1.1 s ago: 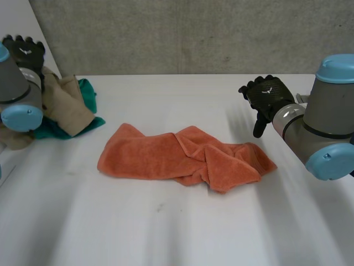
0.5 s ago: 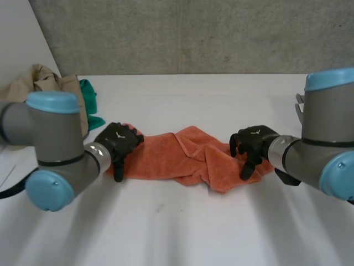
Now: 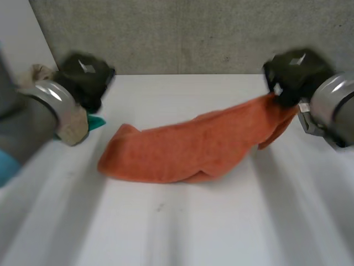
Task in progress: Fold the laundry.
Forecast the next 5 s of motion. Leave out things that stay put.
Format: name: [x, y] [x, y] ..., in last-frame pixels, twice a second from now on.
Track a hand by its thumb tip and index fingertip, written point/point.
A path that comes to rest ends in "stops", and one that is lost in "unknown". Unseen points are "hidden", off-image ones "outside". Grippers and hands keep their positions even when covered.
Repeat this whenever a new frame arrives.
orange towel: [196, 145] [207, 137] [204, 127] [197, 95] [185, 150] [185, 150] [184, 150] [182, 117] [184, 76] [183, 43] [187, 97]
left black-gloved robot hand: [95, 109]/[111, 78] [151, 151]/[163, 120] [165, 126]/[174, 103] [140, 87]/[148, 63] [133, 188]/[146, 148] [119, 178]/[131, 149] [105, 169]/[117, 151] [42, 96]/[48, 81] [13, 21]/[18, 13] [27, 15]/[32, 7] [45, 116]/[54, 106]
right black-gloved robot hand: [279, 103]/[272, 91] [263, 65]/[257, 58] [259, 47]/[254, 41] [260, 69]/[251, 54] [244, 163]/[230, 135] [250, 158]/[241, 135] [255, 154]/[252, 135] [314, 97]/[312, 82] [347, 27]/[345, 19] [332, 20]/[331, 7] [325, 114]/[317, 101]

